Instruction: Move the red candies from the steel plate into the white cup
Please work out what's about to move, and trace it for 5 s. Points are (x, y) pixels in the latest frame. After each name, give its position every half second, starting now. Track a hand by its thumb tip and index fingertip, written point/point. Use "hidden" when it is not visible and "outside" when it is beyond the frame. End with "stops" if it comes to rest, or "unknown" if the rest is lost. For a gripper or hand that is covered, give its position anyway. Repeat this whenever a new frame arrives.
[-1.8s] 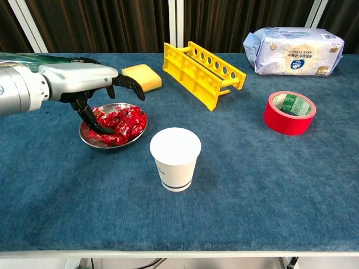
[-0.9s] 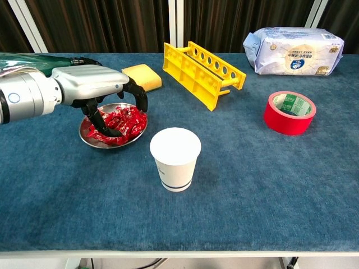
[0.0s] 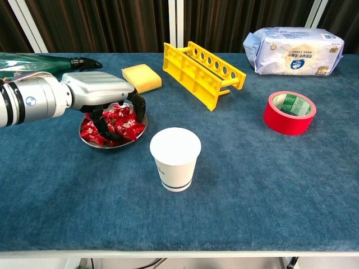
red wrapped candy: (121, 116) (117, 117) (116, 114) (117, 107) (122, 99) (142, 103) (163, 116) (171, 138) (173, 164) stops
red wrapped candy: (134, 129) (131, 133) (149, 132) (155, 133) stops
white and black robot hand: (121, 138)/(139, 121) (121, 134)/(131, 125) (124, 127)/(126, 121) (127, 118)/(125, 113) (135, 113)/(131, 107) (156, 119)/(152, 113) (178, 132)/(173, 125) (186, 139)/(181, 133) (174, 125)/(172, 117) (117, 104)/(131, 87) (91, 123)/(113, 99)

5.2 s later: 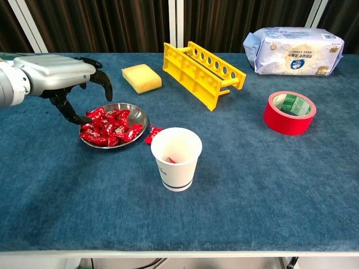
red wrapped candy: (95, 115) (95, 115) (95, 115) (95, 115) (97, 113) (105, 105) (143, 126) (168, 134) (175, 156) (176, 159) (176, 159)
white and black robot hand: (91, 120)/(110, 100) (93, 123)/(105, 109) (93, 123)/(103, 111) (94, 121)/(100, 113) (95, 118)/(98, 111) (101, 109)/(104, 102) (134, 131)/(136, 124) (163, 130)/(170, 116) (170, 132)/(189, 104) (109, 106)/(127, 86) (92, 122)/(107, 103)

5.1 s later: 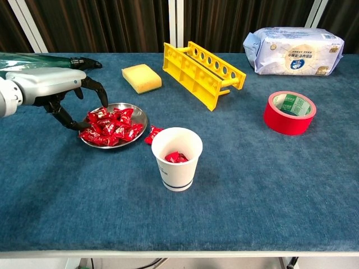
red wrapped candy: (98, 115) (98, 115) (98, 115) (96, 118) (98, 115) (111, 101) (148, 123) (173, 120) (182, 144) (182, 160) (182, 160)
white and black robot hand: (90, 126)/(105, 106) (90, 119)/(104, 103) (93, 122)/(104, 108) (93, 124)/(102, 114) (98, 120)/(103, 110) (112, 107)/(116, 95) (146, 132)/(151, 117) (173, 129)/(177, 112) (170, 122)/(180, 100) (130, 120)/(144, 98) (101, 126)/(113, 108)

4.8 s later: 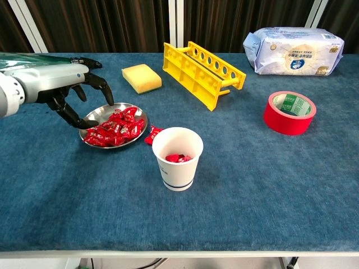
red wrapped candy: (116, 118) (116, 118) (116, 119) (115, 121) (115, 122) (118, 120) (117, 111) (129, 106) (176, 101) (189, 115) (177, 147)
white and black robot hand: (98, 123)/(112, 104) (105, 129)/(114, 114) (109, 132)/(118, 114) (113, 133)/(119, 118) (115, 133)/(120, 119) (116, 129)/(119, 115) (114, 117)/(117, 103) (126, 113)/(130, 97) (173, 110)/(177, 90) (187, 123)/(190, 104) (172, 119)/(185, 99)

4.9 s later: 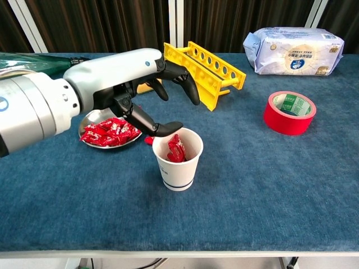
red wrapped candy: (107, 124) (107, 124) (107, 124) (107, 124) (107, 124) (107, 125) (105, 119) (115, 106) (148, 105) (185, 124) (177, 145)
white and black robot hand: (182, 124)/(197, 104) (129, 95)/(139, 79) (112, 116)/(122, 99) (103, 128)/(111, 112) (104, 130)/(111, 114) (106, 131)/(109, 118) (104, 125)/(105, 113) (113, 112)/(114, 99) (143, 113)/(146, 97) (182, 132)/(184, 116) (174, 132)/(188, 106)

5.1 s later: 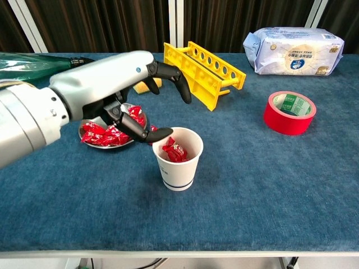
red wrapped candy: (114, 127) (114, 127) (114, 127) (115, 127) (115, 127) (114, 127) (111, 120) (126, 107) (166, 117) (186, 141) (186, 149)
white and black robot hand: (172, 131)/(188, 103) (104, 118)/(117, 96) (99, 125)/(112, 106) (109, 129)/(120, 111) (110, 132)/(120, 117) (111, 133)/(116, 120) (108, 125)/(112, 112) (121, 112)/(125, 98) (162, 125)/(165, 108) (181, 137)/(194, 112) (150, 116)/(169, 87)

